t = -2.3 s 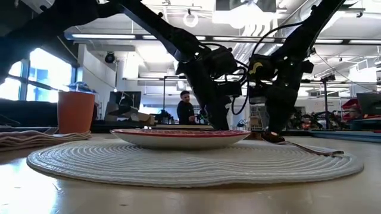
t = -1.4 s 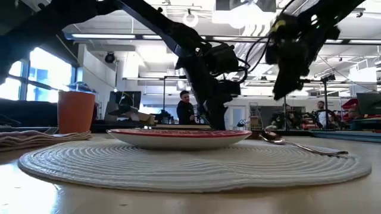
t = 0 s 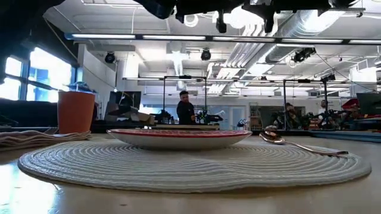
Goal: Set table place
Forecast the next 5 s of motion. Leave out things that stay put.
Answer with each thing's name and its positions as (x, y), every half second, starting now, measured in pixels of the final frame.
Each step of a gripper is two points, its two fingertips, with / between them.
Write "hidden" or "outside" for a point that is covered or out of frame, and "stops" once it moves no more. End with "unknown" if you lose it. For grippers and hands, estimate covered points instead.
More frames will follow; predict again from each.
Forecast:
round white woven placemat: (194, 163) (194, 163) (194, 163) (194, 163) (194, 163) (194, 163) (200, 165) (210, 166) (215, 167) (219, 167) (221, 168)
red and white plate: (180, 139) (180, 139) (180, 139) (180, 139) (180, 139) (180, 139) (184, 139) (190, 140) (193, 140) (196, 140) (198, 140)
copper spoon: (302, 145) (302, 145) (302, 145) (302, 145) (302, 145) (302, 145) (308, 146) (319, 147) (321, 147) (324, 147) (327, 147)
copper knife: hidden hidden (267, 31) (346, 65) (341, 94) (336, 124) (338, 138) (345, 143) (345, 143) (348, 142) (354, 143)
left gripper: (248, 1)/(246, 0) (246, 1)/(245, 0) (229, 12)/(232, 1) (197, 11)/(199, 2) (195, 11)/(197, 2) (192, 12)/(195, 2) stops
right gripper: (242, 7)/(243, 5) (242, 7)/(243, 5) (262, 33)/(264, 30) (323, 75)/(321, 70) (327, 105)/(323, 100) (332, 135)/(325, 129) (338, 145)/(333, 139) (346, 140)/(345, 136) (338, 133)/(337, 129) (333, 125)/(333, 121) (343, 116)/(337, 111)

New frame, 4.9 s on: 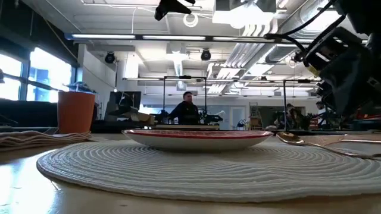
copper knife: (351, 141) (367, 150) (367, 150) (367, 150) (358, 150) stops
left gripper: (191, 12)/(195, 2) (191, 12)/(195, 2) (171, 16)/(175, 7) (168, 17)/(172, 8) (168, 17)/(172, 8) (164, 14)/(168, 5) (161, 11)/(165, 2) (135, 13)/(138, 4) (125, 33)/(125, 23) (110, 34)/(108, 25) (100, 23)/(97, 17)
right gripper: (341, 117)/(339, 114) (348, 114)/(326, 99) (347, 84)/(328, 73) (360, 134)/(351, 128) (344, 149)/(339, 147) (325, 138)/(322, 134) (307, 127)/(304, 121) (312, 54)/(313, 49) (312, 64)/(311, 60) (311, 70)/(310, 66) (313, 72)/(312, 69)

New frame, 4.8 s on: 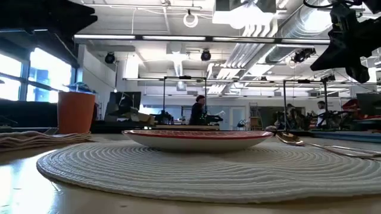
left gripper: (98, 18)/(95, 11) (102, 31)/(100, 26) (105, 57)/(105, 54) (106, 65)/(105, 62) (106, 65)/(105, 62) (106, 65)/(105, 62) (107, 65)/(105, 62) (107, 65)/(105, 62) (102, 59)/(101, 56) (96, 52)/(95, 47) (93, 47)/(92, 42)
right gripper: (311, 70)/(310, 67) (315, 75)/(314, 72) (305, 43)/(305, 40) (296, 31)/(297, 28) (296, 36)/(297, 32) (300, 36)/(301, 32) (298, 51)/(300, 46) (298, 54)/(299, 50) stops

